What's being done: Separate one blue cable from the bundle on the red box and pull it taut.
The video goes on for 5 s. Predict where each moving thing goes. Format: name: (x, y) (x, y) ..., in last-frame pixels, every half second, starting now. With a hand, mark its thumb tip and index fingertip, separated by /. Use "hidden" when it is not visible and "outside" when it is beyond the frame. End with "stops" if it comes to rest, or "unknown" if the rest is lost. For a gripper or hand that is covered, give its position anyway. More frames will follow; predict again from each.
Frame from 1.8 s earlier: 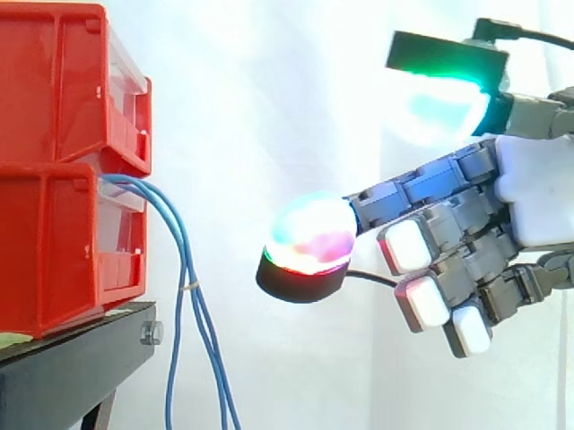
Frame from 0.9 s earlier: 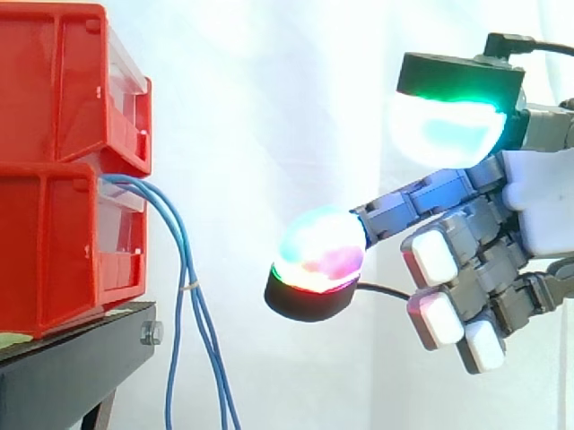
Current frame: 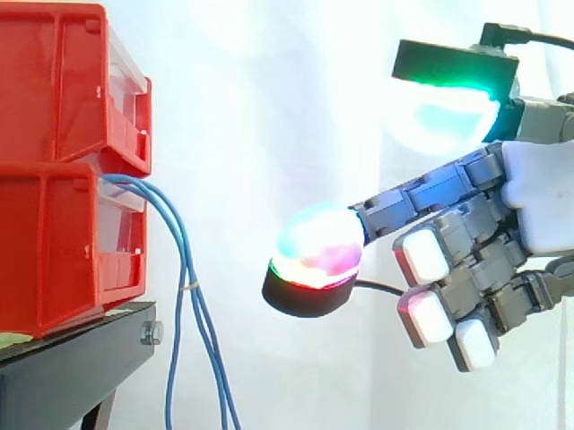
blue cable: (196, 283) (196, 283) (196, 283) (196, 283) (196, 283) (196, 283) (196, 283) (195, 281) (212, 277) (226, 281) (256, 273)
five-fingered robot hand: (414, 123)/(307, 239) (405, 116)/(300, 239) (393, 148)/(286, 288) (376, 158)/(285, 290) (359, 168)/(284, 291) (314, 202)/(239, 317) (267, 235)/(178, 345) (255, 199)/(151, 321) (257, 202)/(165, 315) (263, 232)/(194, 327) (266, 218)/(208, 292)

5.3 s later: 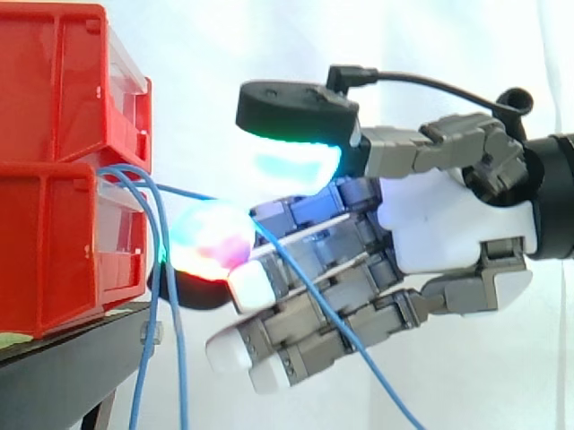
blue cable: (289, 258) (277, 266) (266, 274) (279, 266) (309, 243) (329, 209) (338, 186) (342, 152) (331, 148) (342, 151) (342, 154)
five-fingered robot hand: (264, 168)/(205, 231) (269, 196)/(218, 263) (275, 224)/(231, 295) (268, 205)/(227, 268) (274, 190)/(248, 236) (281, 172)/(262, 207) (300, 158)/(292, 192) (305, 129)/(304, 163) (312, 129)/(312, 162) (318, 130)/(311, 160) (327, 133)/(313, 161)

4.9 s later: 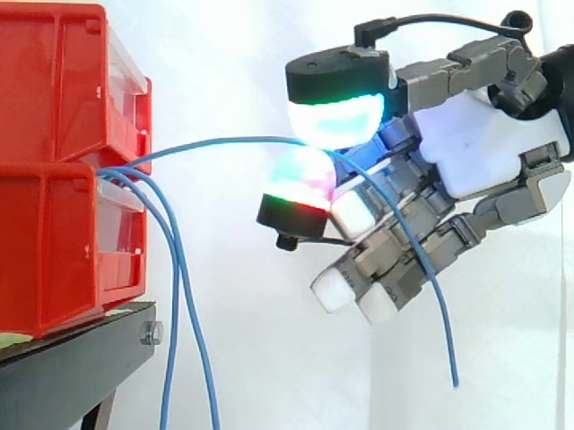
blue cable: (339, 157) (354, 144) (359, 177) (361, 220) (328, 223) (319, 207) (282, 237) (245, 266) (208, 296) (189, 291) (174, 287)
five-fingered robot hand: (319, 133)/(305, 162) (357, 131)/(344, 158) (359, 164)/(345, 189) (353, 206)/(337, 228) (323, 207)/(300, 228) (310, 188)/(287, 208) outside outside outside outside outside

